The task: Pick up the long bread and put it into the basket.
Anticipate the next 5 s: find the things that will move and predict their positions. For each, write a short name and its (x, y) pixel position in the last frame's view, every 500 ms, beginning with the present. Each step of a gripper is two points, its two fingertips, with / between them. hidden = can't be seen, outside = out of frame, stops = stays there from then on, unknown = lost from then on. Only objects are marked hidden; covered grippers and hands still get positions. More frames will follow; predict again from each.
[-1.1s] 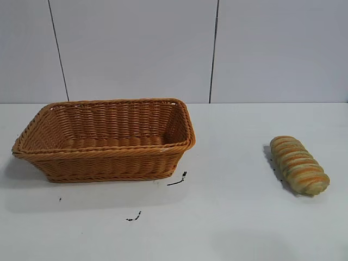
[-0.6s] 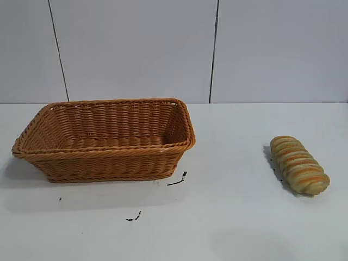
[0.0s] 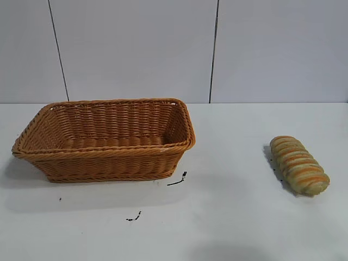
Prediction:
long ridged bread: (299, 165) (299, 165) (299, 165) (299, 165) (299, 165) (300, 165) (304, 149) (306, 85) (259, 45) (169, 57) (121, 82)
black robot gripper: outside outside outside (290, 143)/(340, 138) (274, 165)/(323, 161) (282, 167)/(315, 164) (294, 152)/(313, 147) (295, 89)/(315, 83) (250, 50)/(268, 43) (164, 64)/(177, 56) (123, 92)/(127, 82)

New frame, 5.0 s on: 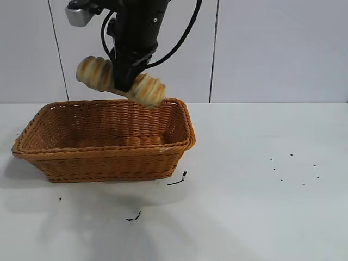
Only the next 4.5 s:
long ridged bread: (121, 82) (101, 107) (104, 129) (103, 133) stops
black robot gripper: (123, 92)/(127, 82) (108, 119)/(111, 108) (107, 146)/(111, 134) (100, 135)/(109, 116) (102, 74)/(131, 59) (150, 47)/(196, 37) (206, 39)/(251, 36) outside outside outside

